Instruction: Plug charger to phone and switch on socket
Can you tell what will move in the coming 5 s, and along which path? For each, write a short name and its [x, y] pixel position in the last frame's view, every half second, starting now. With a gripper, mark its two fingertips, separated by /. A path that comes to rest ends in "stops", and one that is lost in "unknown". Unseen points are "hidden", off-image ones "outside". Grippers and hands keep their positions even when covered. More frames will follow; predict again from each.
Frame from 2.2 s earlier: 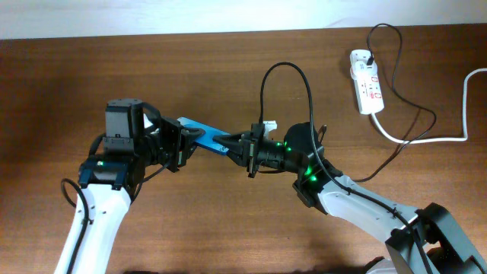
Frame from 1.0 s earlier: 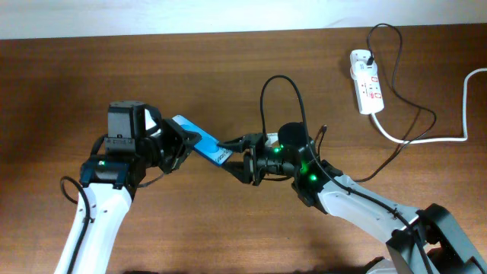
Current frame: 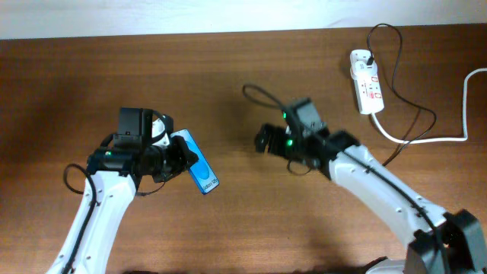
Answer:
blue Galaxy phone: [195, 161] [206, 155] [217, 149] [226, 145] [226, 146] [226, 147] [225, 145] [224, 143] [224, 138] [224, 120] [225, 124]
black charger cable: [413, 124] [413, 124] [413, 124] [413, 124] [413, 124] [410, 124] [389, 134] [369, 145] [370, 148] [368, 146] [360, 144]
robot's left gripper: [195, 159]/[196, 158] [212, 144]/[213, 144] [227, 141]/[228, 141] [227, 141]/[228, 141] [227, 143]/[228, 142] [227, 143]/[228, 143] [227, 141]/[227, 140] [226, 140]/[226, 139] [226, 133]/[226, 132] [226, 116]/[226, 116] [228, 121]/[228, 120]
robot's right gripper: [259, 136]/[291, 146] [309, 109]/[338, 128] [311, 126]/[333, 141] [322, 132]/[329, 137] [319, 131]/[323, 135] [316, 134]/[317, 134] [300, 159]/[300, 159] [287, 187]/[287, 187] [267, 205]/[267, 205] [255, 181]/[255, 181] [242, 182]/[242, 182]

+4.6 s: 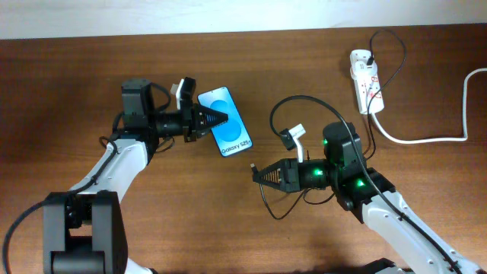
black charger cable: [368, 145] [358, 144] [355, 143] [355, 142] [354, 142] [353, 142] [352, 141] stops
robot's right gripper: [254, 178]/[254, 178] [241, 180]/[241, 180] [240, 174]/[240, 174] [240, 172]/[240, 172] [240, 171]/[240, 171] [239, 172]/[239, 172] [238, 171]/[238, 171] [234, 173]/[235, 173] [234, 175]/[235, 175] [234, 176]/[235, 176] [235, 172]/[235, 173]

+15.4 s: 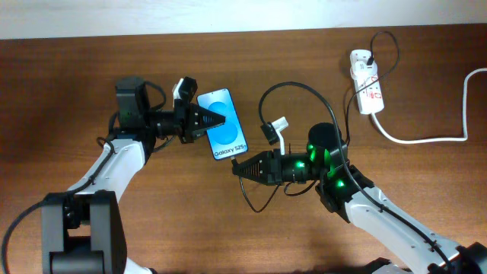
blue Galaxy phone: [223, 124] [223, 123] [223, 123] [223, 122] [230, 126] [233, 127] [223, 122] [228, 124] [233, 127] stops
robot's left gripper: [225, 121]/[225, 120] [226, 120]/[226, 119] [226, 119]/[226, 119] [226, 119]/[226, 119] [233, 123]/[233, 122] [236, 124]/[236, 124] [224, 118]/[224, 117] [231, 121]/[231, 121] [235, 123]/[235, 123] stops
robot's right gripper: [234, 170]/[234, 170] [235, 168]/[235, 168] [235, 167]/[235, 167] [234, 168]/[234, 168] [237, 173]/[237, 173] [253, 165]/[253, 165] [246, 183]/[246, 183] [242, 181]/[242, 181] [241, 179]/[241, 179] [240, 179]/[240, 179] [241, 185]/[241, 185]

